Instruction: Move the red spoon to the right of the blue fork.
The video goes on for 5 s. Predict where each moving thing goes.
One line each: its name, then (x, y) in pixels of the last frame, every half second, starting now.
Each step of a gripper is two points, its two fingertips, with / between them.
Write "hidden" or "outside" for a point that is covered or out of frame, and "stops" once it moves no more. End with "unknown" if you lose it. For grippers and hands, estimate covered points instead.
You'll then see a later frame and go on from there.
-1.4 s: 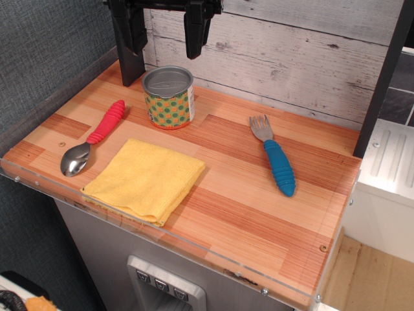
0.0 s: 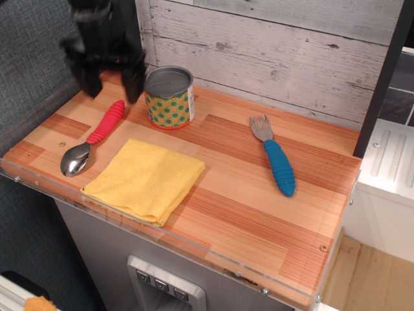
red-handled spoon: (94, 139) (94, 139) (94, 139) (94, 139) (94, 138) (88, 131) (84, 117) (109, 101) (175, 117) (237, 141) (267, 174)
black robot gripper: (92, 97)/(133, 102) (82, 112)/(121, 119) (77, 123)/(115, 131) (80, 128)/(116, 136) (92, 131)/(112, 135) (85, 124)/(105, 129) (80, 109)/(102, 113) (105, 91)/(131, 96) (168, 106)/(195, 111) (228, 129)/(257, 134) (256, 161)/(285, 167)

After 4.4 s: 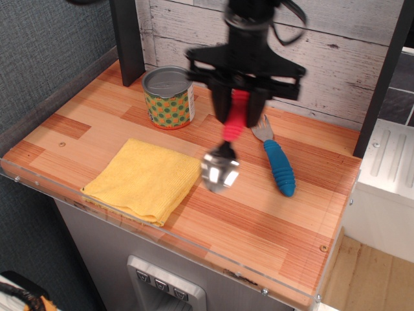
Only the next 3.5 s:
red-handled spoon: (232, 135) (261, 167) (286, 189) (303, 208) (302, 220) (300, 227) stops
black robot gripper: (222, 122)/(251, 128) (250, 155)/(280, 160) (276, 176)/(305, 181) (293, 194)/(323, 201) (292, 205)/(323, 213) (285, 207)/(327, 217) (267, 173)/(322, 186) (234, 136)/(293, 145)

